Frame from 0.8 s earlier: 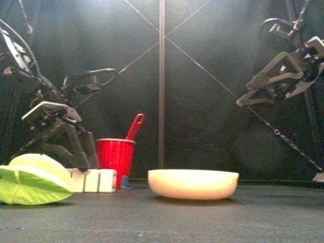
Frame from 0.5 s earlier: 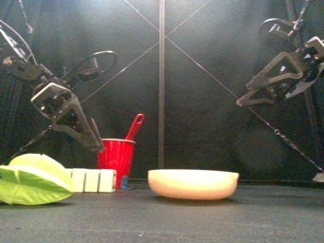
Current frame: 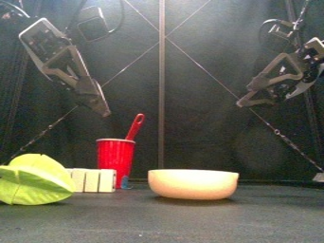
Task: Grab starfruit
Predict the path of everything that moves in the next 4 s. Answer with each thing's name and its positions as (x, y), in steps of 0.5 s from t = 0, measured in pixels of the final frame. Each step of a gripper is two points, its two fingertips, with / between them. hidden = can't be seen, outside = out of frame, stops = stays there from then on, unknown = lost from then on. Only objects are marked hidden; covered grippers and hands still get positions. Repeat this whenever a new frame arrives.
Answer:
green starfruit: (33, 180) (33, 181) (34, 181) (26, 180) (19, 179) (14, 179) (14, 178) (16, 177) (20, 180)
robot's left gripper: (101, 109)/(82, 91) (78, 145)/(49, 128) (65, 155)/(35, 143) (62, 158)/(32, 147) (59, 158)/(34, 149) (60, 139)/(33, 124) (8, 132)/outside (18, 161)/outside (26, 167)/outside
robot's right gripper: (251, 84)/(241, 101) (251, 85)/(241, 101) (251, 84)/(241, 101) (251, 85)/(241, 101) (251, 85)/(241, 101) (251, 85)/(241, 101) (251, 86)/(241, 102) (251, 93)/(242, 109) (251, 94)/(242, 109)

